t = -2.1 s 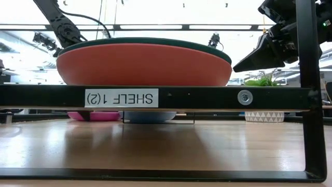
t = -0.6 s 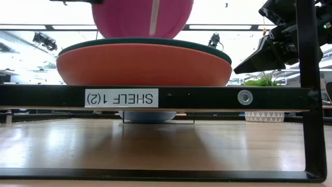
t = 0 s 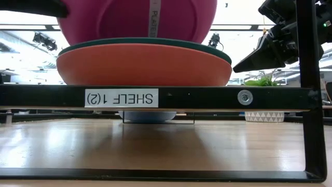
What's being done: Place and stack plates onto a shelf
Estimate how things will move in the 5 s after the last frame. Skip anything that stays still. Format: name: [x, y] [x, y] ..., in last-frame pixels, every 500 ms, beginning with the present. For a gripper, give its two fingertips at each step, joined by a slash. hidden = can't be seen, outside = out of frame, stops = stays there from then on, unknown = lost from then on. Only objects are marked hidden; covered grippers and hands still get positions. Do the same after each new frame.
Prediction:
pink plate: [137, 15] [142, 55] stops
blue-grey plate: [147, 114] [147, 114] [147, 114] [147, 114] [147, 114] [147, 114] [147, 114] [147, 114] [137, 106] [132, 103] [140, 114]
robot's left gripper: [72, 16]/[67, 16] [83, 3]/outside [87, 47]/[80, 46] [92, 73]/[92, 72] [104, 93]/[104, 93] [110, 106]/[113, 105] [115, 112]/[124, 108] [116, 113]/[121, 111] [111, 116]/[114, 116] [111, 116]/[111, 116] [109, 105]/[109, 105]

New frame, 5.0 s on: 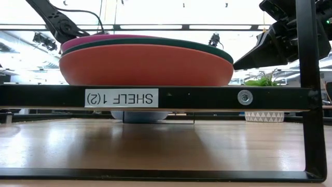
blue-grey plate: [140, 114] [140, 114] [140, 114] [140, 114] [140, 114] [140, 114] [140, 114] [140, 114] [131, 109] hidden hidden
robot's left gripper: [109, 105]/[109, 105] [104, 105]/[104, 105] [100, 93]/[100, 93] [105, 67]/[105, 67] [103, 68]/[104, 67] [112, 93]/[110, 96] [116, 104]/[111, 110] [115, 110]/[112, 114] [111, 114]/[110, 115] [105, 105]/[104, 105] [100, 61]/[99, 61]

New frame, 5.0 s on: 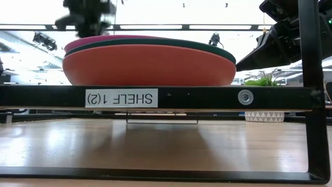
blue-grey plate: hidden [147, 9] [156, 4] [167, 5] [151, 19] [148, 46] stops
robot's left gripper: [100, 61]/[99, 61] [125, 0]/[125, 0] outside outside outside outside outside [51, 7]/[50, 6] [51, 21]/[50, 21] [55, 33]/[55, 32] [47, 21]/[47, 21]
robot's right gripper: [234, 70]/[234, 70] [234, 70]/[234, 69] [233, 69]/[233, 69] [233, 69]/[233, 69] [233, 68]/[233, 68] [233, 68]/[233, 68] [251, 54]/[251, 54] [252, 56]/[251, 56] [248, 49]/[248, 50] [240, 54]/[240, 54] [240, 54]/[240, 55]

